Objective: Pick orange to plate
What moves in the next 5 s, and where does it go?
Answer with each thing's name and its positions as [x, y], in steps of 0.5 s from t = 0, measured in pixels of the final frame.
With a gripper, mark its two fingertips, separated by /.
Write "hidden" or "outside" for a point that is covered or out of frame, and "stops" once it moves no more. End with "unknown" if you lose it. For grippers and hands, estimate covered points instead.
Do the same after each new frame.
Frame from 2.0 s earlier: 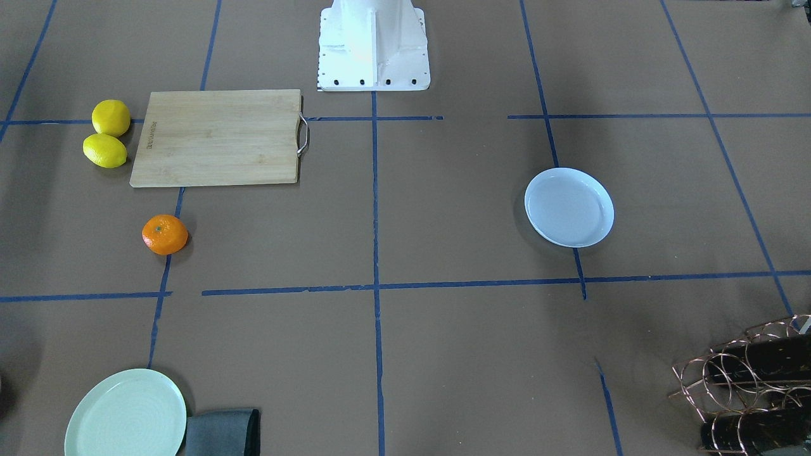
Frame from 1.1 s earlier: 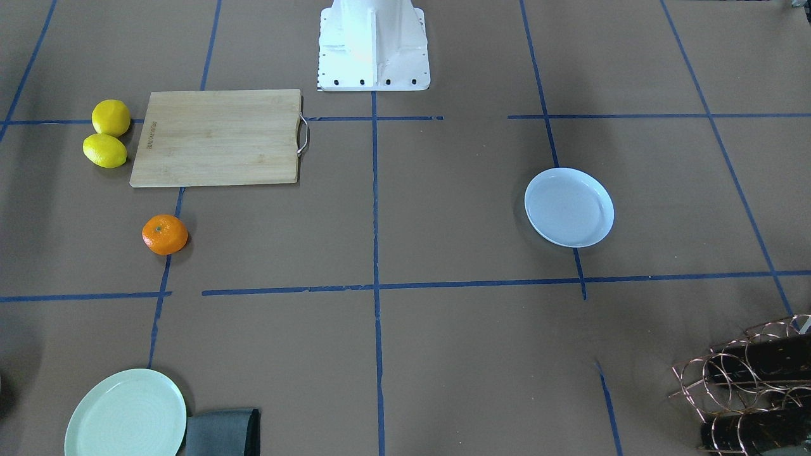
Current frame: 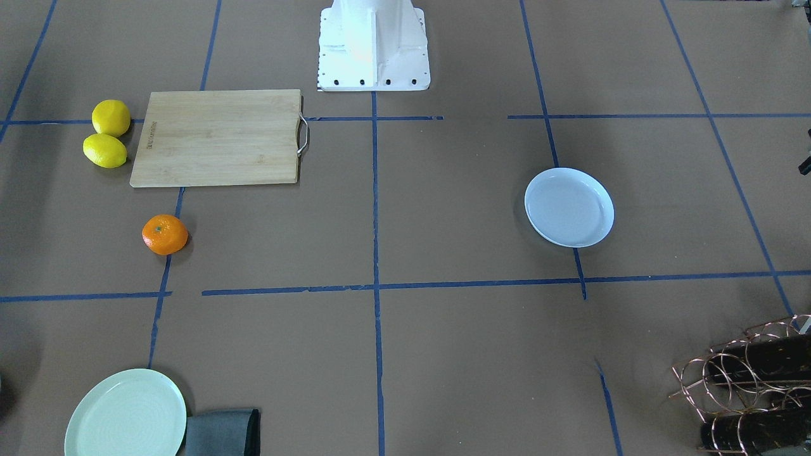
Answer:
light blue plate: [569, 208] [569, 208] [569, 208] [569, 208] [560, 210] [536, 216] [512, 222] [457, 238] [417, 233] [376, 228] [375, 228]
robot's left gripper: outside/[780, 176] [736, 217]/[689, 195] [658, 223]/[628, 219] [625, 221]/[605, 220] [615, 221]/[601, 220] [603, 217]/[602, 217] [567, 218]/[566, 218] [473, 245]/[472, 245] [421, 232]/[420, 231] [425, 229]/[408, 226] [516, 229]/[470, 216]

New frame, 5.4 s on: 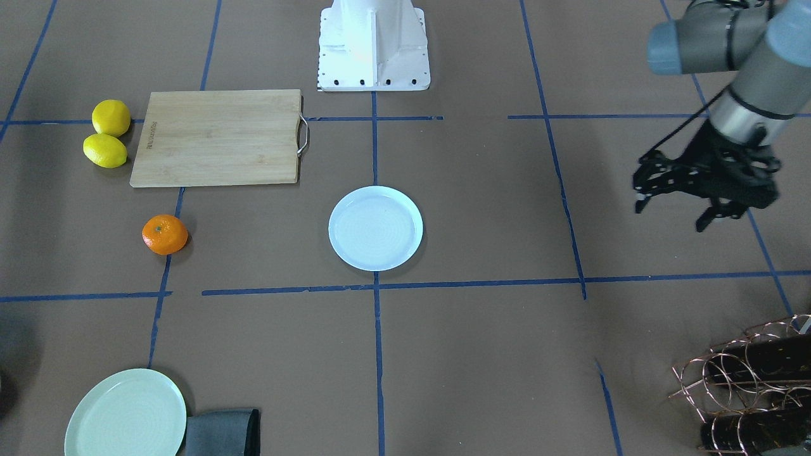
orange: [165, 234] [165, 234] [165, 234] [165, 234] [165, 234] [177, 235] [193, 235] [214, 235] [290, 234] [367, 232] [371, 230]
robot's left gripper: [694, 229]/[639, 211] outside outside stops
robot's right gripper: outside outside [79, 199]/[20, 217] [149, 203]/[97, 220] [177, 218]/[129, 233] [184, 223]/[137, 237] [192, 229]/[148, 242] [227, 231]/[190, 242] [341, 231]/[304, 236] [384, 234]/[348, 236] [389, 232]/[354, 233]

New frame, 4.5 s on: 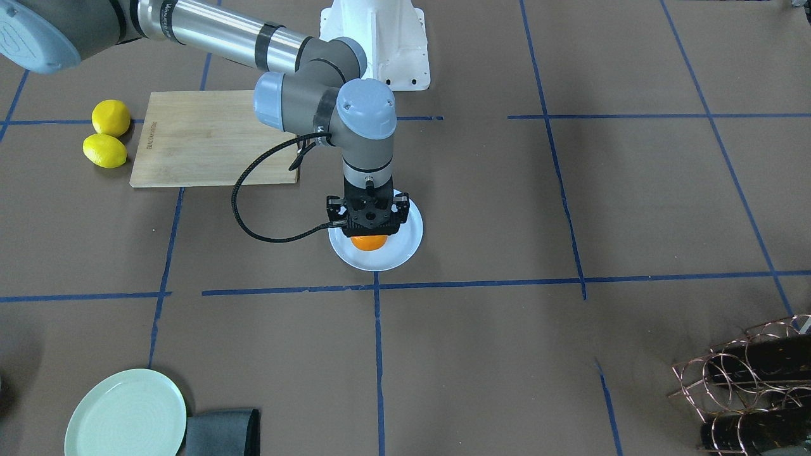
robot's right gripper: [384, 234]/[349, 236] [389, 232]/[354, 233] [394, 229]/[352, 230] [365, 242]/[315, 247] [175, 251]/[114, 272] outside outside outside outside stops

